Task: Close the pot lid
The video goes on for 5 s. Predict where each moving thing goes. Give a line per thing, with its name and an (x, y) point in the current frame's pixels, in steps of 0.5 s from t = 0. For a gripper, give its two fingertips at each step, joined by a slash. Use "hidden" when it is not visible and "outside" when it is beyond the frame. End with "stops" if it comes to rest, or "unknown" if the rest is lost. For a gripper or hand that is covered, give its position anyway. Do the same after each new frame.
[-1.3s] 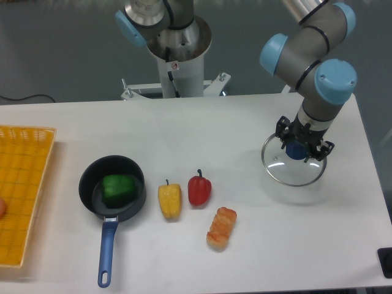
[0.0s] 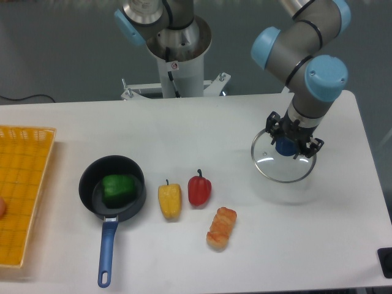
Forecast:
glass lid with blue knob: (284, 156) (267, 155) (243, 162) (210, 166) (174, 169) (142, 171) (120, 171) (111, 174) (110, 177) (110, 180) (110, 181)
gripper: (292, 155)/(276, 144) (279, 152)/(263, 141) (253, 160)/(237, 149) (219, 165)/(202, 154) (182, 168)/(165, 158) (147, 170)/(131, 160) (124, 170)/(108, 161) (116, 173)/(99, 163) (115, 178)/(99, 168) (114, 180)/(98, 171) (115, 182)/(99, 172)

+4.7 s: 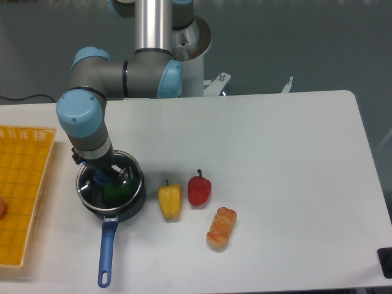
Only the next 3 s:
gripper: (114, 181)/(98, 172) (115, 182)/(99, 173) (115, 184)/(99, 175) (115, 184)/(99, 175) (114, 185)/(97, 175) (119, 188)/(92, 172) (117, 186)/(90, 169)

